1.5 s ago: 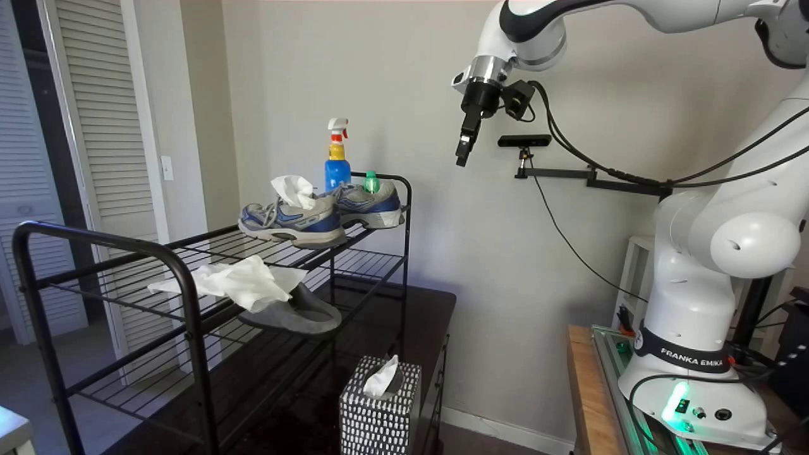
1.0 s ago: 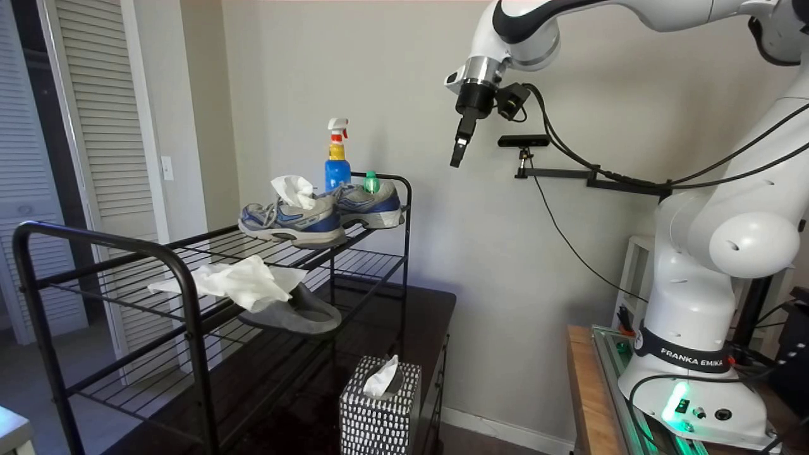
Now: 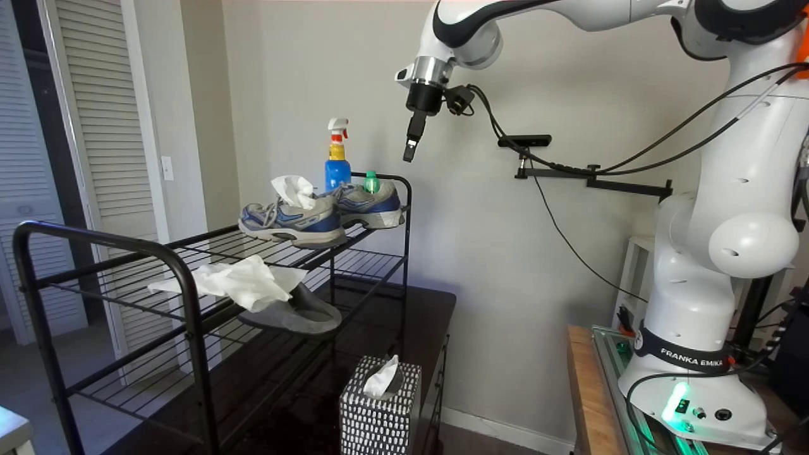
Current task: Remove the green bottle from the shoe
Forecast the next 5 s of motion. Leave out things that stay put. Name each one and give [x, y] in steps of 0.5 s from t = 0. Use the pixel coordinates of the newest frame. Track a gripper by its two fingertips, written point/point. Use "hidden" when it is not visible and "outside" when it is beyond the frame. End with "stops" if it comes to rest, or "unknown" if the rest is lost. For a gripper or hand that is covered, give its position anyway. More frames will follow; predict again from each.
small green bottle: [372, 193] [372, 193] [372, 193] [372, 193] [372, 193] [372, 193] [373, 190] [373, 170] [385, 147] [416, 154] [432, 185]
gripper: [408, 161]/[408, 160] [391, 166]/[391, 166] [386, 167]/[386, 166] [380, 174]/[379, 173] [372, 178]/[372, 177] [370, 179]/[370, 179] [371, 174]/[370, 173] [371, 155]/[371, 154] [383, 129]/[382, 128] [416, 140]/[414, 139] [431, 171]/[429, 171]

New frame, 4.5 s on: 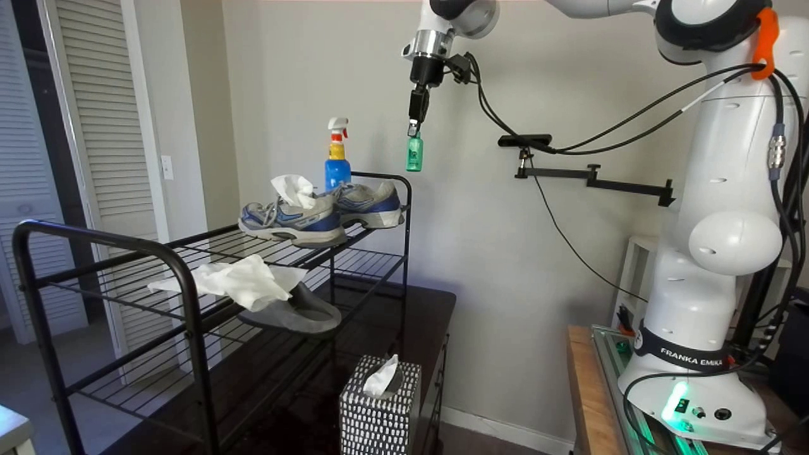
small green bottle: [415, 152] [431, 183] [440, 197] [448, 217] [455, 240] [450, 256] [449, 265] [448, 280] [439, 279] [437, 286] [436, 293]
gripper: [414, 138]/[412, 137] [431, 169]/[428, 169] [439, 185]/[437, 184] [442, 200]/[439, 201] [452, 227]/[450, 228] [448, 239]/[446, 240] [447, 249]/[445, 251] [446, 265]/[444, 267] [440, 263]/[437, 265] [436, 271]/[432, 275] [437, 277]/[433, 281]

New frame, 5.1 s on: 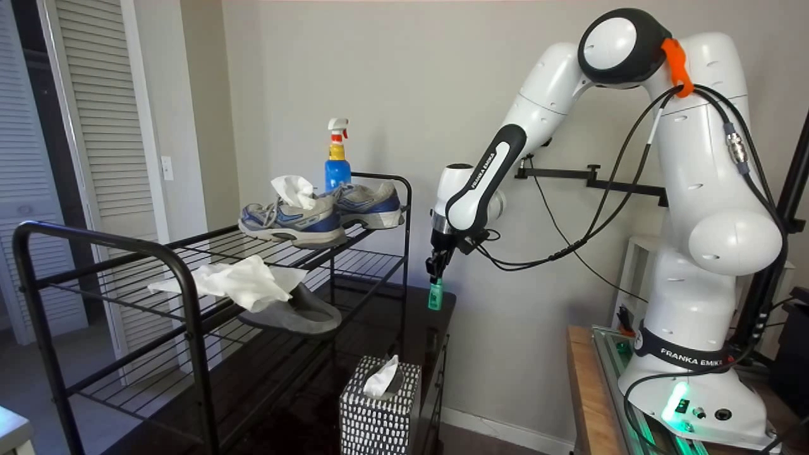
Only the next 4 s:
gripper: [437, 278]/[433, 282] [436, 283]/[432, 287] [435, 286]/[430, 290] [432, 289]/[428, 293] [433, 288]/[428, 293] [432, 289]/[428, 293] [437, 290]/[427, 299] [438, 285]/[424, 299] [453, 272]/[445, 282]

